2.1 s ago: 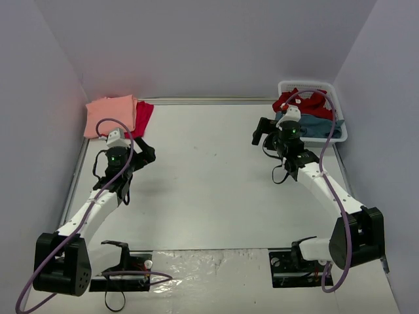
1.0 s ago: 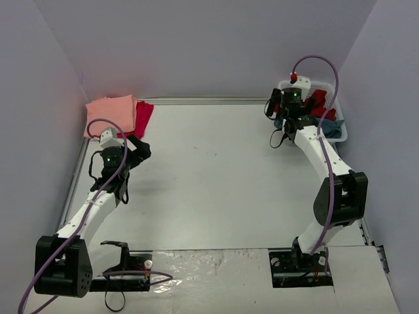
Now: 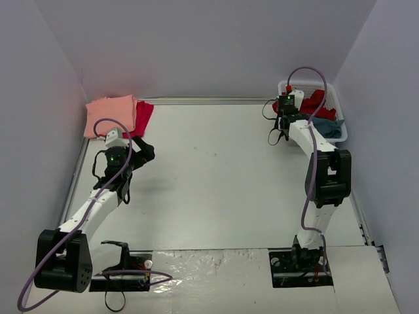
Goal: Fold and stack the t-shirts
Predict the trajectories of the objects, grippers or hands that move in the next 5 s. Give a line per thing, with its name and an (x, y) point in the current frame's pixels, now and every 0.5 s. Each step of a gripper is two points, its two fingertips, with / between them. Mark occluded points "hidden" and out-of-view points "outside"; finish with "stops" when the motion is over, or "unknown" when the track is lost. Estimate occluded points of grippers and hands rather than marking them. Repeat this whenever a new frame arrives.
blue-gray t-shirt: (309, 126) (310, 125) (306, 122) (301, 119) (296, 103) (244, 139) (192, 174) stops
dark red crumpled t-shirt: (305, 105) (305, 105) (297, 108) (299, 111) hidden hidden (300, 112) (300, 112) (301, 112) stops
robot's left gripper: (134, 156)/(152, 146) (137, 156)/(155, 147) (141, 155)/(160, 148) (142, 157)/(162, 151) (141, 157)/(162, 150) (136, 156)/(156, 148) (131, 157)/(152, 148) (132, 158)/(153, 150) (134, 160)/(155, 151) stops
robot's right gripper: (283, 125)/(287, 126) (286, 120)/(289, 121) (299, 105)/(302, 105) (308, 82)/(310, 83) (294, 60)/(297, 61) (227, 85)/(229, 85) (226, 138)/(248, 136) (237, 141)/(254, 141) (255, 130)/(272, 132) (262, 130)/(279, 133) (260, 133)/(278, 135)

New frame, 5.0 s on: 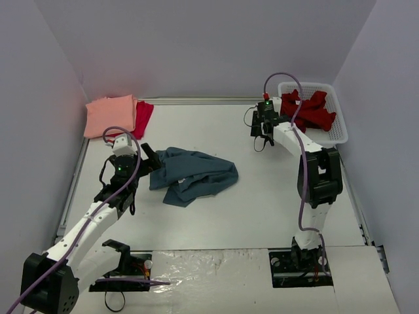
blue-gray t-shirt: (191, 175) (191, 175) (191, 175) (191, 175) (191, 175) (194, 172) (205, 167) (220, 164) stops
robot's left gripper: (136, 161)/(157, 153) (129, 171)/(150, 162) (119, 176)/(140, 164) (116, 178)/(137, 165) (117, 178)/(138, 166) (119, 179)/(139, 166) (122, 178)/(142, 166) (126, 177)/(147, 166) (129, 176)/(149, 165) (130, 179)/(150, 169) (130, 179)/(150, 169)
robot's right gripper: (258, 134)/(275, 136) (209, 144)/(226, 138) (176, 169)/(189, 158) (176, 180)/(182, 173) (181, 178)/(183, 175) (186, 172)/(187, 171) (216, 120)/(217, 119) (238, 121)/(239, 120) (230, 133)/(245, 129) (215, 159)/(227, 154) (213, 167)/(225, 162)

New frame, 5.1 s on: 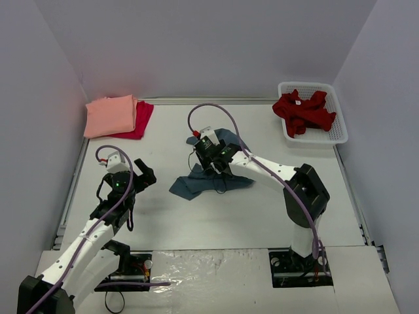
blue-gray t-shirt: (221, 164) (221, 164) (221, 164) (221, 164) (220, 164) (219, 164) (234, 161) (234, 162) (202, 164) (194, 166) (194, 165)
robot's left gripper: (130, 179)/(151, 169) (130, 179)/(151, 169) (130, 179)/(151, 169) (130, 179)/(150, 169) (129, 181)/(150, 171) (130, 181)/(151, 172) (138, 182)/(158, 174) (156, 185)/(176, 180) (145, 176)/(165, 169) (136, 180)/(158, 173) (137, 181)/(159, 175)
robot's right gripper: (212, 169)/(224, 163) (197, 165)/(210, 158) (196, 173)/(208, 165) (204, 178)/(215, 171) (209, 179)/(210, 178) (216, 161)/(217, 160) (248, 137)/(250, 137) (244, 140)/(245, 140) (191, 139)/(193, 139) (184, 119)/(186, 119) (195, 142)/(210, 135)

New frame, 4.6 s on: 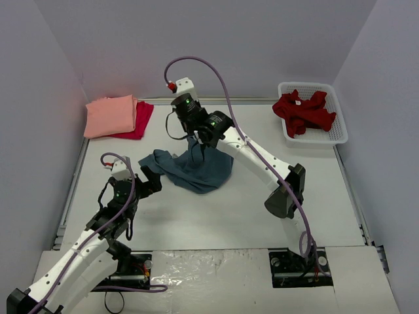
blue-gray t-shirt: (194, 166) (194, 165) (194, 164) (197, 160) (207, 163) (213, 167) (213, 167) (213, 167) (213, 167) (213, 166) (212, 154)
robot's left gripper: (136, 180)/(158, 173) (137, 181)/(159, 175) (135, 182)/(157, 175) (137, 182)/(158, 175) (142, 181)/(163, 174) (149, 185)/(170, 179) (158, 176)/(176, 171) (163, 178)/(179, 174) (171, 172)/(175, 171) (170, 166)/(171, 165) (150, 122)/(152, 122)
robot's right gripper: (190, 118)/(192, 118) (192, 144)/(208, 137) (190, 157)/(195, 154) (203, 141)/(205, 140) (248, 146)/(250, 146) (246, 149)/(248, 149) (246, 149)/(248, 149) (248, 149)/(249, 149) (249, 151)/(250, 150) (250, 149)/(252, 148) (249, 114)/(251, 114)

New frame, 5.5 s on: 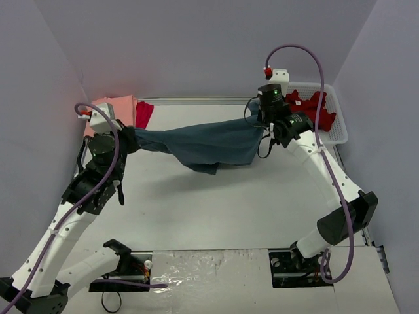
blue-gray t-shirt: (211, 142) (212, 145) (212, 156) (211, 174) (210, 176) (199, 170) (187, 165) (188, 167) stops
robot's left gripper: (131, 127)/(132, 127) (123, 126)/(124, 125) (126, 129)/(128, 129) (138, 149)/(139, 149) (141, 153)/(142, 152) (131, 149)/(133, 148) (136, 154)/(138, 154) (166, 158)/(167, 158) (198, 174)/(208, 181) (161, 160)/(179, 165) (129, 167)/(152, 162)
robot's right gripper: (266, 110)/(268, 110) (271, 105)/(273, 105) (267, 122)/(270, 122) (262, 148)/(264, 148) (264, 150)/(266, 150) (232, 139)/(233, 139) (192, 126)/(194, 125) (180, 117)/(181, 116) (197, 117)/(218, 115) (182, 139)/(197, 133) (168, 176)/(178, 167)

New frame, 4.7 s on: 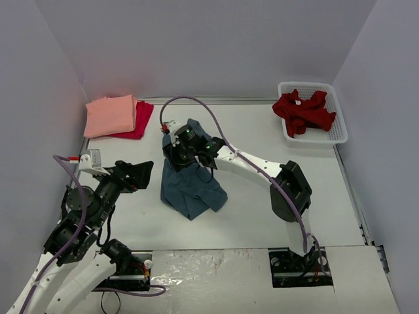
blue-gray t-shirt: (189, 170) (189, 170) (189, 170) (189, 169) (188, 169) (214, 167) stops
robot's left gripper: (133, 163)/(154, 160) (127, 170)/(149, 164) (126, 171)/(149, 165) (128, 171)/(151, 166) (132, 171)/(154, 166) (140, 170)/(162, 165) (157, 183)/(179, 179) (171, 184)/(186, 182) (183, 185)/(192, 183) (195, 183)/(196, 182) (173, 152)/(174, 152)
robot's right gripper: (173, 165)/(182, 158) (167, 191)/(177, 180) (171, 194)/(173, 192) (172, 188)/(173, 187) (200, 142)/(201, 141) (255, 141)/(257, 140) (262, 146)/(263, 145) (260, 150)/(262, 149) (259, 151)/(260, 151) (258, 152)/(260, 152) (263, 150)/(265, 150)

